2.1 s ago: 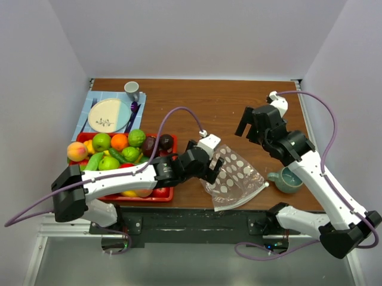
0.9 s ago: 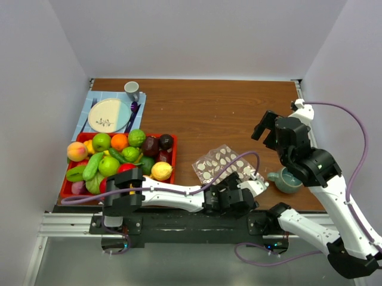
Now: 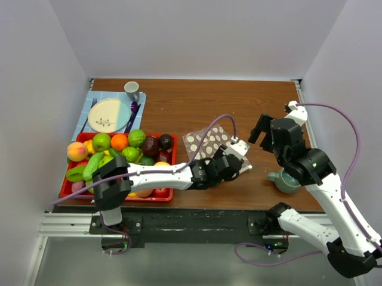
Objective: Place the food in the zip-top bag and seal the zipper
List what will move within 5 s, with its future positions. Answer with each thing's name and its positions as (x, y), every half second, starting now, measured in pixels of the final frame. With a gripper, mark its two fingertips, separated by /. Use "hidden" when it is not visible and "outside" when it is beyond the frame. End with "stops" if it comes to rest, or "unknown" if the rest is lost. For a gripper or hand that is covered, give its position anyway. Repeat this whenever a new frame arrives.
clear polka-dot zip-top bag: (216, 153) (214, 150) (223, 138) (240, 122) (239, 125) (237, 134) (238, 146) stops
robot's left gripper: (222, 159)/(231, 166) (214, 170)/(224, 180) (225, 149)/(225, 149) (235, 128)/(235, 128) (235, 129)/(235, 129) (230, 126)/(230, 126) (214, 145)/(217, 145) (190, 139)/(209, 140) (157, 154)/(178, 156) (154, 163)/(175, 169) (153, 167)/(173, 173)
robot's right gripper: (253, 131)/(276, 139) (261, 134)/(284, 143) (252, 137)/(274, 144) (243, 130)/(261, 135) (245, 127)/(256, 130) (259, 103)/(259, 104) (234, 132)/(234, 132) (227, 129)/(227, 129) (225, 132)/(225, 132) stops

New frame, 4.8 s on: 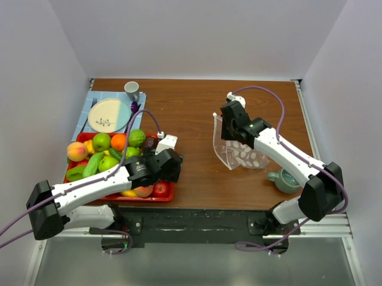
clear polka-dot zip-top bag: (238, 147) (238, 147) (238, 147) (232, 147) (225, 148) (225, 153) (221, 150) (222, 149) (223, 151) (228, 154) (230, 155)
yellow lemon: hidden hidden hidden (205, 134) (211, 135) (208, 140) (221, 147) (231, 147) (232, 149) (237, 150) (240, 151)
robot's left gripper: (153, 166)/(174, 172) (153, 165)/(172, 170) (157, 159)/(174, 164) (195, 131)/(211, 134) (204, 131)/(218, 133) (198, 137)/(214, 138) (197, 135)/(217, 138) (162, 142)/(182, 138) (128, 182)/(148, 170) (130, 189)/(149, 177) (135, 189)/(151, 180)
robot's right gripper: (225, 134)/(226, 134) (226, 134)/(226, 134) (225, 134)/(225, 134) (222, 134)/(222, 134) (218, 135)/(218, 135) (218, 135)/(218, 135) (218, 134)/(218, 134) (221, 132)/(221, 132) (222, 136)/(222, 136) (222, 138)/(222, 138) (222, 139)/(222, 139)

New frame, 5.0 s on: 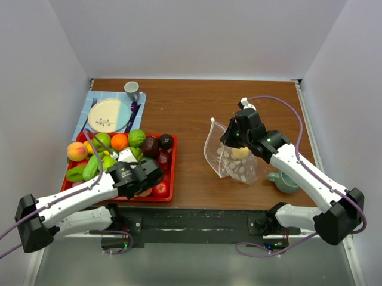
clear polka-dot zip-top bag: (230, 155) (230, 155) (230, 157) (228, 160) (227, 160) stops
orange-pink peach: (143, 186) (150, 178) (167, 166) (188, 153) (200, 154) (206, 162) (226, 160) stops
bright red fruit: hidden hidden hidden (147, 180) (147, 180) (147, 180) (147, 180) (147, 180) (147, 180) (151, 177) (184, 150)
robot's left gripper: (135, 189)/(151, 180) (142, 178)/(160, 171) (162, 166)/(179, 162) (183, 154)/(199, 152) (195, 150)/(210, 148) (198, 148)/(216, 146) (173, 148)/(193, 143) (134, 176)/(153, 164) (134, 183)/(153, 171) (141, 179)/(154, 172) (176, 149)/(191, 145)
robot's right gripper: (222, 139)/(222, 139) (221, 140)/(222, 140) (219, 142)/(219, 142) (213, 145)/(213, 145) (214, 143)/(214, 143) (216, 142)/(216, 142) (216, 142)/(216, 142) (215, 143)/(216, 143) stops

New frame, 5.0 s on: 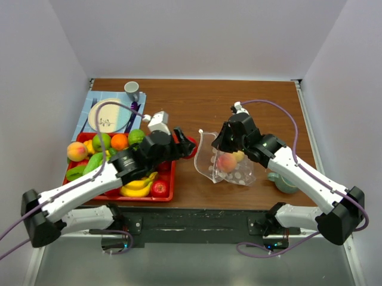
orange-pink peach: (226, 162) (228, 164) (232, 167) (238, 172) stops
bright red fruit: (187, 147) (203, 158) (215, 165) (222, 163) stops
dark maroon plum: hidden hidden (150, 146) hidden hidden hidden hidden hidden (181, 147) (195, 152) (207, 165)
robot's left gripper: (179, 148)/(193, 145) (197, 150)/(214, 148) (195, 148)/(212, 148) (144, 137)/(164, 131) (138, 143)/(158, 138) (138, 147)/(156, 141) (139, 147)/(155, 142) (138, 148)/(154, 143) (154, 146)/(170, 143) (190, 149)/(204, 148) (191, 148)/(209, 148)

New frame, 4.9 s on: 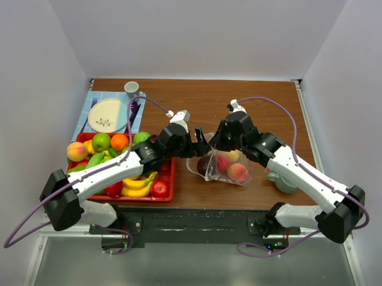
clear polka-dot zip-top bag: (220, 160) (220, 160) (218, 160) (219, 160) (219, 160) (219, 160) (218, 159) (218, 159) (217, 159) (213, 158) (206, 152)
yellow lemon: (230, 155) (231, 155) (229, 154) (230, 154) (230, 154) (230, 154) (230, 154) (230, 154) (228, 153) (222, 150) (215, 142)
orange-pink peach: (238, 172) (238, 172) (236, 172) (237, 172) (237, 172) (237, 172) (236, 172) (236, 172) (236, 171) (229, 169) (222, 164)
bright red fruit: (220, 163) (221, 163) (219, 163) (220, 163) (220, 163) (220, 163) (219, 162) (220, 162) (219, 162) (213, 160) (207, 154)
dark maroon plum: (207, 166) (208, 164) (207, 164) (207, 165) (207, 165) (207, 164) (206, 163) (206, 163) (205, 162) (201, 159) (197, 152)
dark mangosteen with green stem: hidden hidden hidden hidden hidden hidden (195, 152) (205, 154) (201, 159) (187, 161) (183, 154)
robot's left gripper: (192, 149)/(210, 148) (159, 137)/(179, 132) (152, 139)/(170, 134) (155, 142)/(173, 137) (158, 143)/(172, 140) (165, 136)/(179, 135) (192, 152)/(204, 156) (201, 146)/(218, 150) (200, 143)/(215, 147) (200, 143)/(211, 146) (177, 121)/(190, 122)
robot's right gripper: (210, 142)/(210, 142) (211, 142)/(211, 142) (213, 141)/(213, 141) (213, 142)/(213, 142) (213, 142)/(213, 142) (212, 143)/(212, 143) (211, 141)/(211, 141) (215, 140)/(215, 140) (214, 140)/(214, 140) (211, 138)/(211, 138) (210, 132)/(210, 132)

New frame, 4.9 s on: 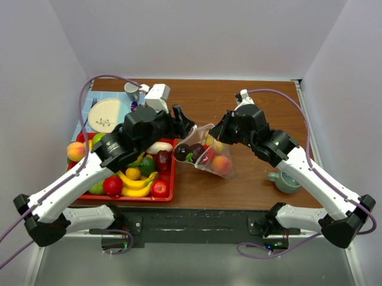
clear polka-dot zip-top bag: (205, 152) (209, 151) (208, 151) (204, 151) (197, 150) (204, 146) (202, 148) (219, 149) (217, 149) (228, 148) (224, 152)
yellow lemon: (215, 143) (214, 140) (213, 139) (207, 140) (194, 139) (200, 140) (198, 141) (219, 142) (214, 143) (231, 135) (226, 137)
orange-pink peach: (221, 165) (225, 161) (225, 161) (220, 164) hidden (220, 162) (207, 161) (229, 160) (219, 161) (246, 159) (243, 159)
bright red fruit: (207, 154) (208, 154) (207, 153) (203, 154) (193, 151) (203, 150) (199, 152) (219, 152) (213, 152) (232, 149) (227, 150)
dark maroon plum: (196, 152) (198, 155) (198, 155) (200, 159) (198, 163) (213, 161) (208, 166) (231, 163) (221, 168) (239, 160) (234, 162)
dark mangosteen with green stem: (182, 153) (185, 158) (184, 159) (189, 161) (194, 164) (202, 154) (194, 151) (212, 154) (207, 150) (219, 152) (214, 156)
robot's left gripper: (180, 121)/(194, 122) (167, 145)/(179, 146) (179, 145)/(190, 147) (183, 146)/(187, 146) (186, 134)/(186, 134) (186, 141)/(186, 141) (198, 147)/(198, 147) (206, 146)/(206, 146) (203, 134)/(203, 134) (201, 141)/(203, 141) (175, 144)/(192, 143)
robot's right gripper: (210, 132)/(210, 132) (209, 132)/(209, 132) (207, 131)/(207, 131) (207, 131)/(207, 131) (205, 143)/(205, 143) (212, 121)/(212, 121) (224, 119)/(224, 119) (237, 125)/(237, 125) (229, 132)/(230, 132) (229, 132)/(229, 132) (220, 138)/(220, 138)

